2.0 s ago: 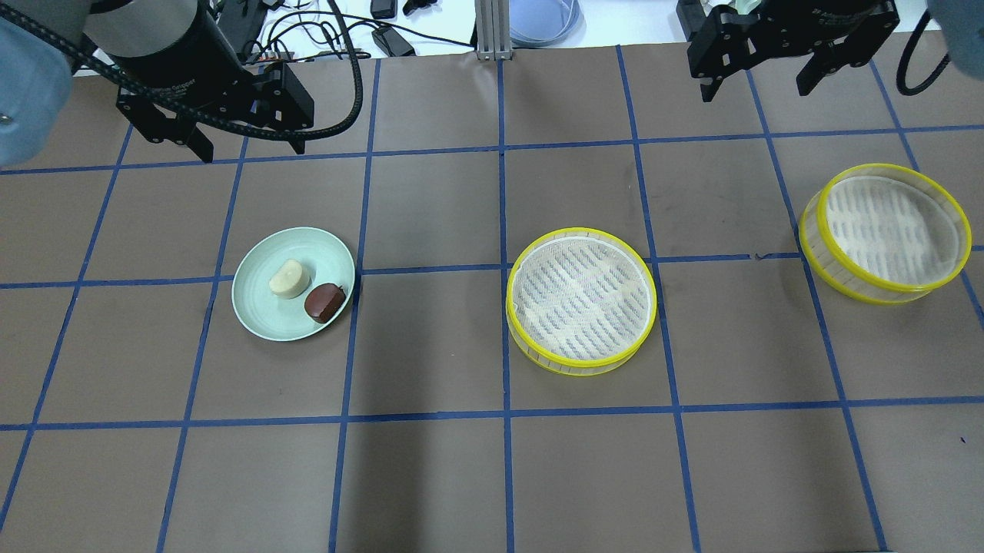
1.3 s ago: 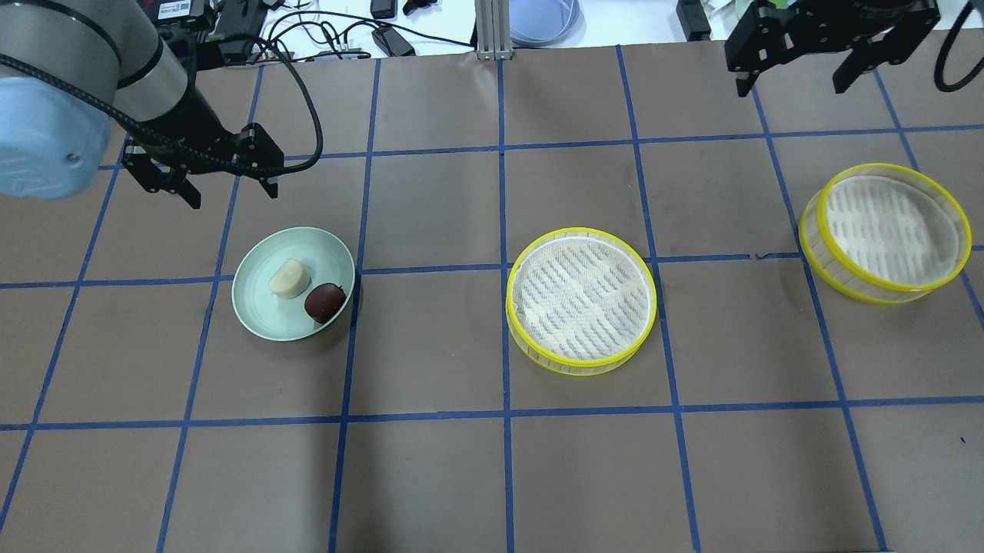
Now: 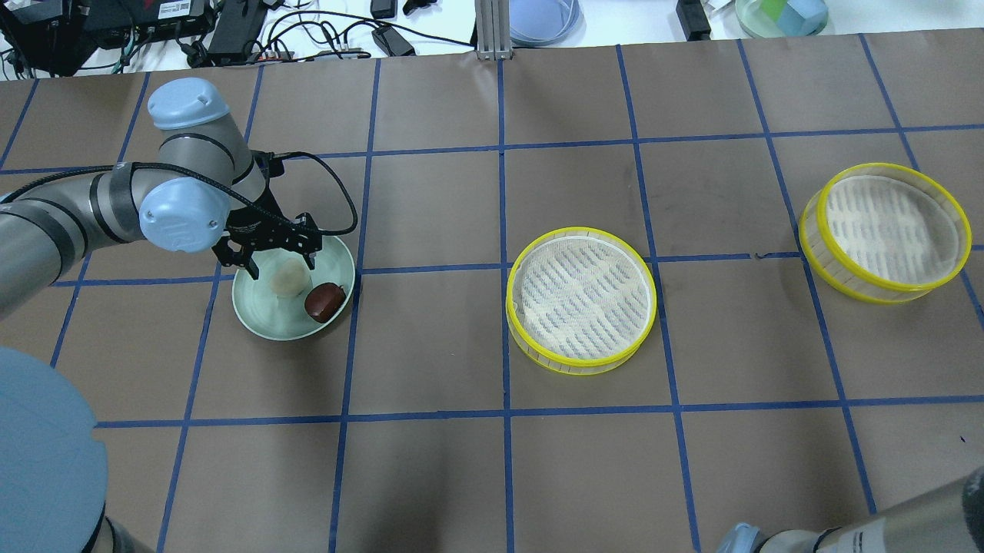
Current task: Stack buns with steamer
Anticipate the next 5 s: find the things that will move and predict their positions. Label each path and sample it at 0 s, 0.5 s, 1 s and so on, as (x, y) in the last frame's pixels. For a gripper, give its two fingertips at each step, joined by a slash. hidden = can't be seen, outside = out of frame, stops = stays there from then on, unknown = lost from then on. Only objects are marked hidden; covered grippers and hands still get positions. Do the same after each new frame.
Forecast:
white bun: (288, 278) (287, 275) (287, 269) (333, 228) (480, 234) (540, 275) hidden hidden hidden hidden (572, 298)
yellow-rimmed steamer tray: (886, 233) (886, 233) (886, 233) (884, 233) (881, 227) (891, 209) (866, 202) (823, 207) (771, 226) (719, 245) (660, 263)
robot's left gripper: (259, 276)/(310, 267) (267, 287)/(309, 278) (283, 267)/(292, 265) (317, 211)/(325, 209) (476, 227)/(482, 225) (548, 277)/(554, 275) (560, 301)/(580, 296) (544, 302)/(596, 288) (528, 280)/(589, 268) (425, 225)/(489, 216) (327, 211)/(389, 206)
robot's right gripper: outside (977, 193)/outside (938, 213)/outside (936, 227)/(962, 228) (952, 225)/(958, 225) (973, 209)/(979, 209) (942, 204)/(948, 204) (909, 201)/(915, 201) (874, 217)/(880, 217) (827, 250)/(833, 250) (732, 271)/(738, 272)

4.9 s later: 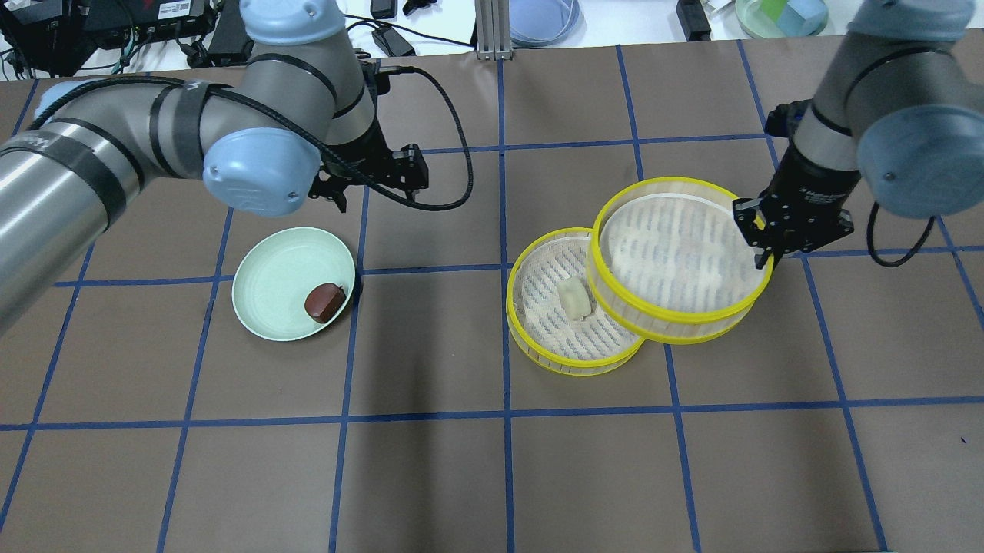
brown bun: (324, 303) (324, 303) (324, 303) (324, 303) (324, 303) (325, 302) (325, 295) (314, 244) (308, 225) (304, 218) (303, 217)
yellow-rimmed steamer tray: (680, 260) (608, 271) (587, 274) (588, 278) stops
robot's left gripper: (346, 209)/(409, 203) (297, 225)/(357, 222) (280, 260)/(337, 255) (288, 286)/(342, 279) (294, 301)/(347, 293) (315, 305)/(340, 300) (321, 294)/(329, 293) (309, 242)/(317, 241) (303, 216)/(310, 215) stops
robot's right gripper: (756, 265)/(763, 266) (685, 280)/(691, 282) (663, 287)/(669, 289) (663, 296)/(669, 298) (662, 295)/(668, 296) (661, 297)/(666, 298) (661, 299)/(666, 301) (661, 299)/(667, 301) (660, 300)/(667, 301) (652, 299)/(674, 303) (641, 281)/(690, 292)

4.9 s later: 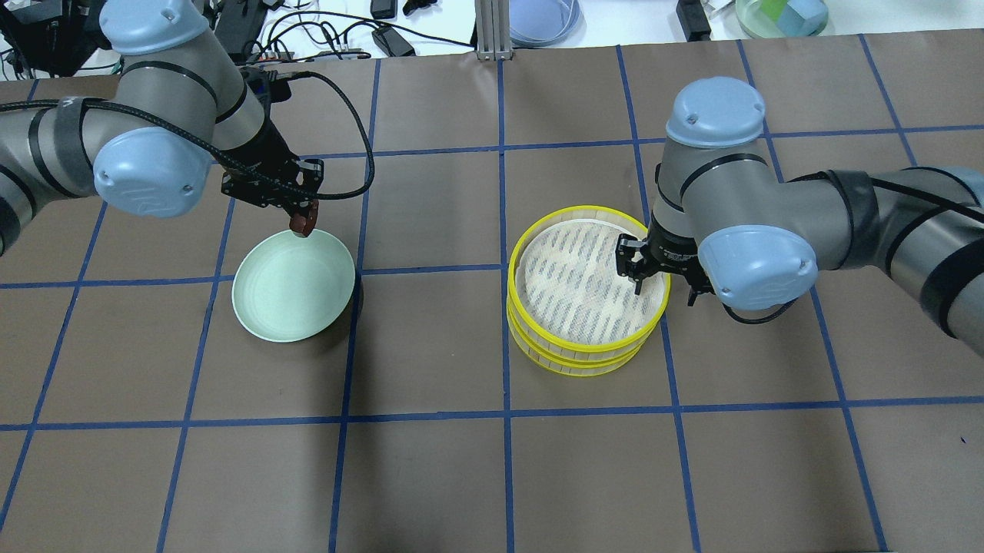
brown bun: (303, 218) (304, 213) (377, 228) (499, 272) (564, 286) (549, 302) stops
robot's left gripper: (299, 215)/(306, 214) (299, 208)/(306, 207) (375, 222)/(382, 220) (502, 268)/(509, 266) (561, 283)/(570, 279) (550, 300)/(588, 284) (537, 293)/(596, 268) (455, 247)/(524, 229) (306, 213)/(387, 201) (204, 153)/(291, 139) (195, 140)/(280, 125)
robot's right gripper: (643, 290)/(685, 299) (641, 229)/(712, 244) (655, 159)/(739, 181) (667, 141)/(759, 163) (667, 144)/(759, 164) (670, 149)/(762, 157) (673, 153)/(765, 157) (674, 153)/(766, 158) (676, 150)/(768, 155) (683, 148)/(778, 152) (687, 148)/(782, 151)

